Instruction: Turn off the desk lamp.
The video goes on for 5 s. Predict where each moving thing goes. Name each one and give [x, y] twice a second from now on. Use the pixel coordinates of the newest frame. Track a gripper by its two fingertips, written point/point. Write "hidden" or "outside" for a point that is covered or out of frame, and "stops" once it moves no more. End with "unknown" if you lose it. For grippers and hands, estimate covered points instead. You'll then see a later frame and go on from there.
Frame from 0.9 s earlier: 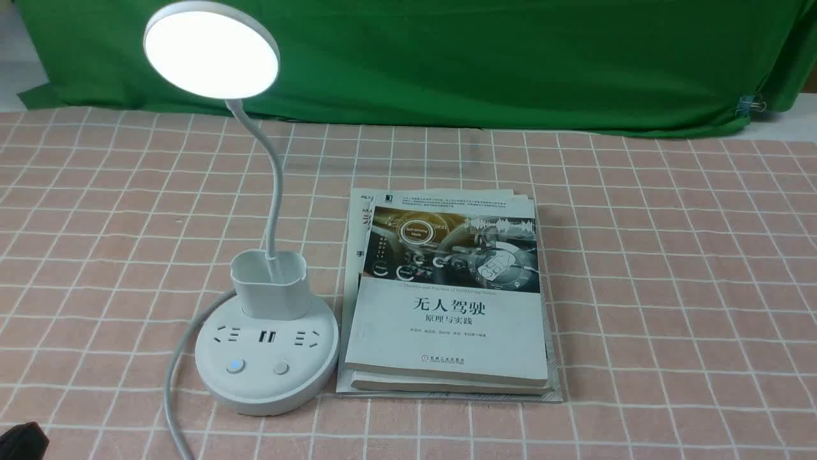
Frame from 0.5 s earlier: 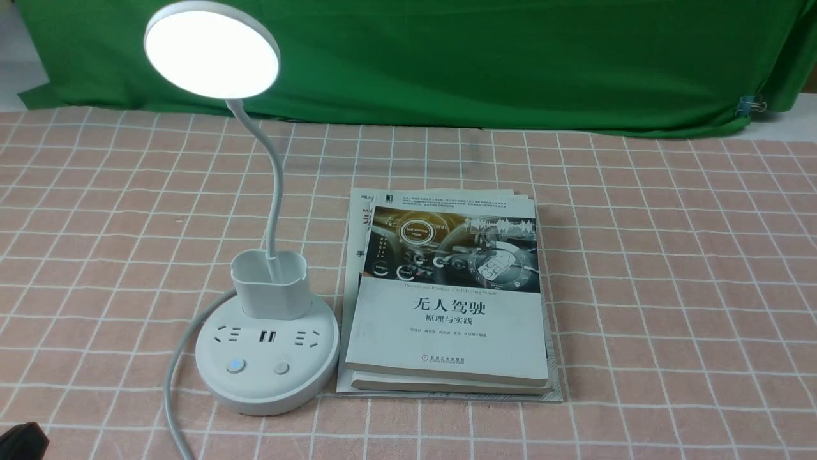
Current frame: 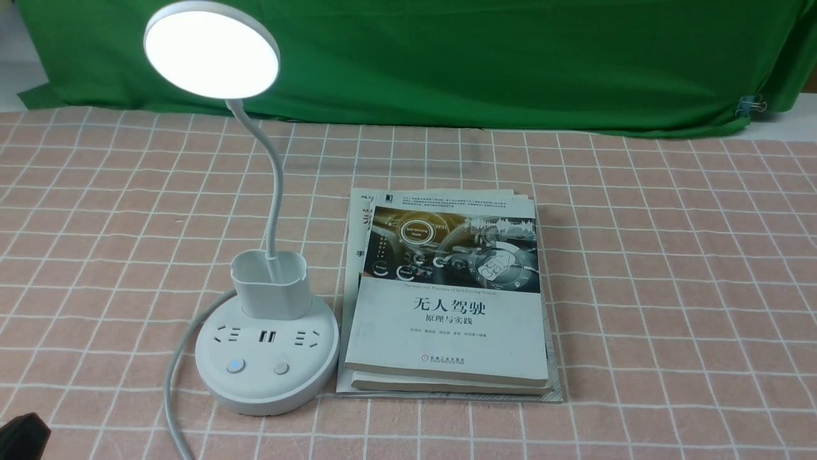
robot's left gripper: [22, 410]/[22, 410] outside [91, 342]/[91, 342] [253, 371]/[253, 371] [278, 335]/[279, 335] [294, 331]/[295, 331] [294, 345]/[294, 345] [294, 345]/[295, 345] [294, 331]/[294, 331] [297, 347]/[297, 347] [294, 330]/[295, 331]

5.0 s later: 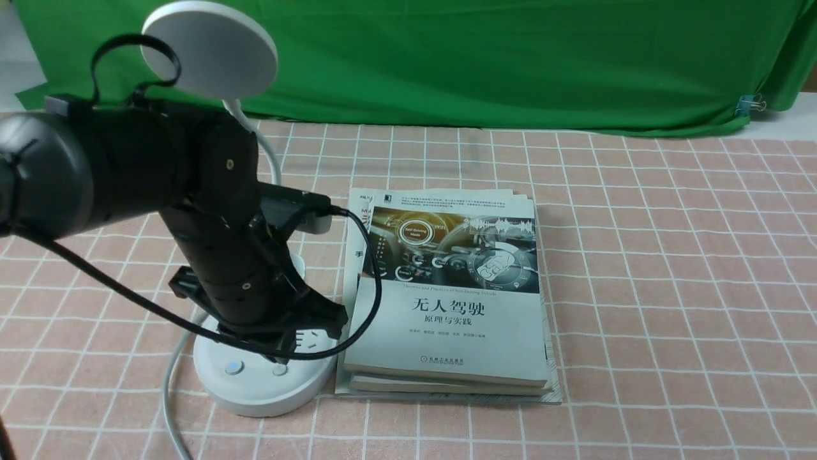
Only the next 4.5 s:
robot's left gripper: [295, 332]/[296, 332] [279, 324]/[279, 324] [186, 340]/[187, 340] [154, 384]/[155, 384] [36, 378]/[37, 378] [15, 396]/[16, 396] [31, 418]/[32, 418] stops

